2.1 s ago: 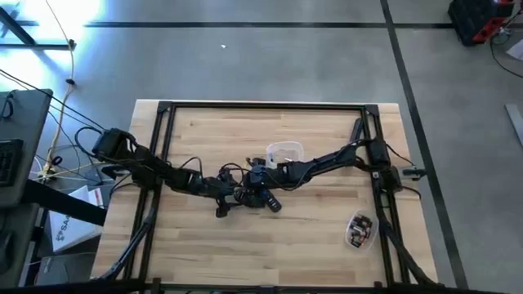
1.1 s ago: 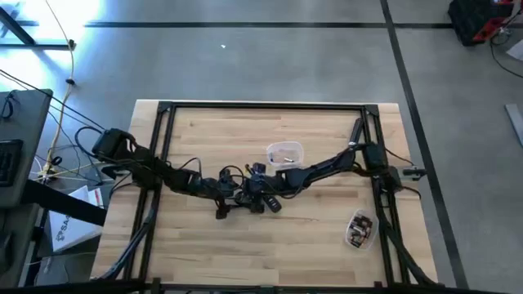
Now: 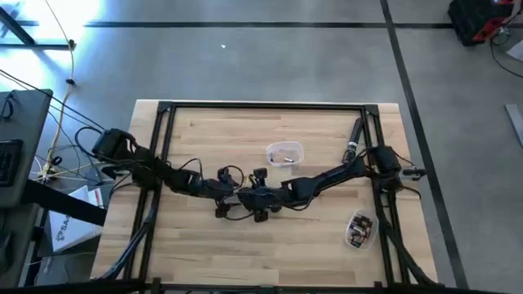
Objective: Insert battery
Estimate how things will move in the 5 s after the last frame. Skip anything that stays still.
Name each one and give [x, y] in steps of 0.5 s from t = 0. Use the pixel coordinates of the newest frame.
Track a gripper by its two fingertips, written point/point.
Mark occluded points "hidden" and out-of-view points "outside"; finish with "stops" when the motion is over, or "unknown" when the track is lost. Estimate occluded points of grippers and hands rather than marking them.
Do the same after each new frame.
black computer mouse: [246, 198] [248, 201] [248, 200] [248, 202] [248, 201] [249, 204] [249, 207] [249, 209] [252, 201] [243, 190] [239, 181]
left gripper: [244, 205]/[248, 190] [247, 209]/[248, 194] [247, 208]/[248, 193] [248, 210]/[248, 194] [248, 208]/[249, 194] [248, 211]/[251, 198] [248, 213]/[252, 201] [248, 216]/[252, 203] [250, 207]/[253, 195] [239, 197]/[244, 184] [236, 188]/[240, 174]
right gripper: [249, 200]/[248, 196] [253, 207]/[253, 203] [251, 203]/[252, 198] [250, 202]/[251, 198] [249, 201]/[250, 197] [249, 203]/[248, 199] [251, 205]/[248, 202] [251, 205]/[248, 202] [253, 199]/[252, 195] [248, 195]/[248, 191] [244, 187]/[245, 183]

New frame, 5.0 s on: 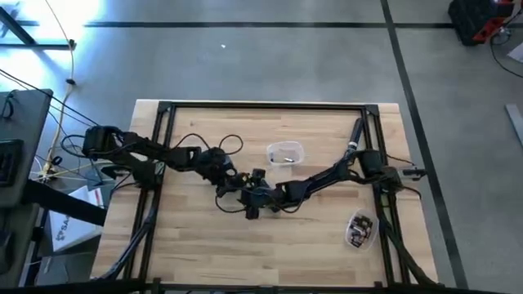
black computer mouse: [239, 181] [238, 180] [237, 180] [239, 182] [241, 187] [244, 193] stops
left gripper: [236, 188]/[240, 174] [235, 187]/[239, 173] [235, 187]/[238, 172] [235, 190]/[237, 175] [237, 195]/[238, 180] [239, 201]/[239, 184] [240, 197]/[239, 180] [247, 190]/[248, 172] [254, 182]/[256, 165] stops
right gripper: [244, 187]/[245, 183] [243, 185]/[244, 180] [261, 204]/[272, 189] [264, 204]/[275, 194] [265, 202]/[276, 195] [263, 199]/[274, 193] [275, 190]/[287, 184] [306, 167]/[320, 163] [338, 145]/[354, 142] [345, 143]/[362, 143] [346, 142]/[360, 144]

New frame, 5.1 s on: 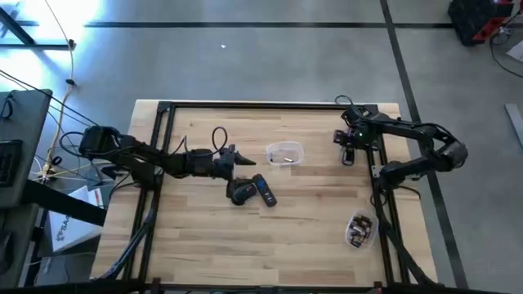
black flashlight: [352, 142] [353, 142] [340, 139] [309, 151] [290, 173] [287, 182] [291, 186] [295, 189] [300, 195] stops
left gripper: [255, 180]/[257, 163] [255, 180]/[257, 163] [258, 183]/[262, 166] [283, 184]/[282, 167] [293, 189]/[292, 171] [293, 194]/[293, 177] [295, 196]/[295, 182] [297, 198]/[297, 187] [305, 203]/[302, 192] stops
right gripper: [346, 140]/[359, 143] [347, 139]/[358, 140] [334, 139]/[345, 136] [304, 155]/[313, 149] [287, 176]/[292, 167] [288, 180]/[291, 171] [298, 179]/[301, 167] [307, 179]/[311, 163] [308, 180]/[311, 164] [302, 186]/[304, 170] [298, 191]/[299, 176]

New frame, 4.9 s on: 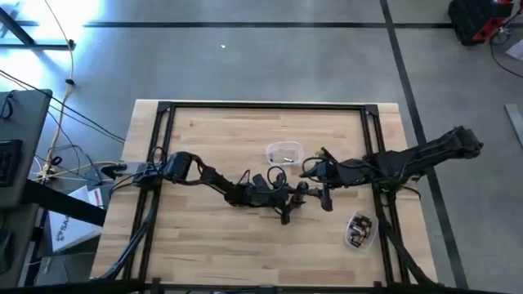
black flashlight: [299, 195] [300, 195] [300, 199] [302, 209] [306, 214] [312, 204] [310, 193] [307, 189] [305, 187] [308, 189] [311, 191]
left gripper: [306, 203]/[302, 192] [306, 202]/[303, 192] [305, 209]/[304, 198] [302, 220]/[305, 208] [303, 225]/[306, 213] [308, 214]/[310, 202] [311, 202]/[309, 190] [311, 196]/[308, 186] [311, 194]/[308, 184] [311, 198]/[308, 187] [311, 201]/[309, 189]
right gripper: [298, 191]/[299, 176] [297, 191]/[299, 179] [297, 198]/[298, 189] [304, 212]/[301, 203] [314, 219]/[307, 207] [321, 202]/[309, 186] [315, 174]/[320, 159] [313, 183]/[314, 172] [313, 189]/[310, 180] [318, 190]/[314, 181] [322, 191]/[318, 182]

